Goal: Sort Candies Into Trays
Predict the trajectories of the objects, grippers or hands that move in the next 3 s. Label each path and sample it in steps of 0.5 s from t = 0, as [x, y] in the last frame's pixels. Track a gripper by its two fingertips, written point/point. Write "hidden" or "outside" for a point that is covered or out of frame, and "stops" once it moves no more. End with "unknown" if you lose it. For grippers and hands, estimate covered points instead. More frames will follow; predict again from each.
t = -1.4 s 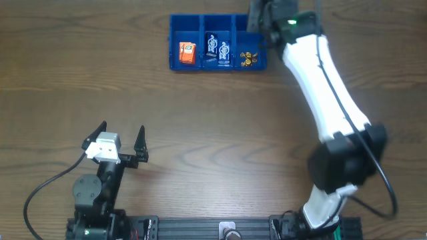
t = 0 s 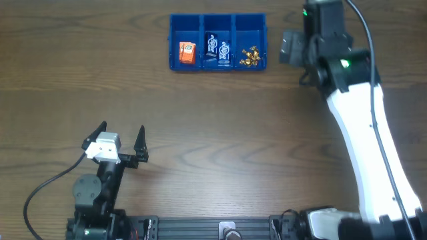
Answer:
robot's right gripper: [292, 42]/[332, 46] [314, 98]/[354, 106] [311, 117]/[350, 121] [305, 119]/[341, 123] stops

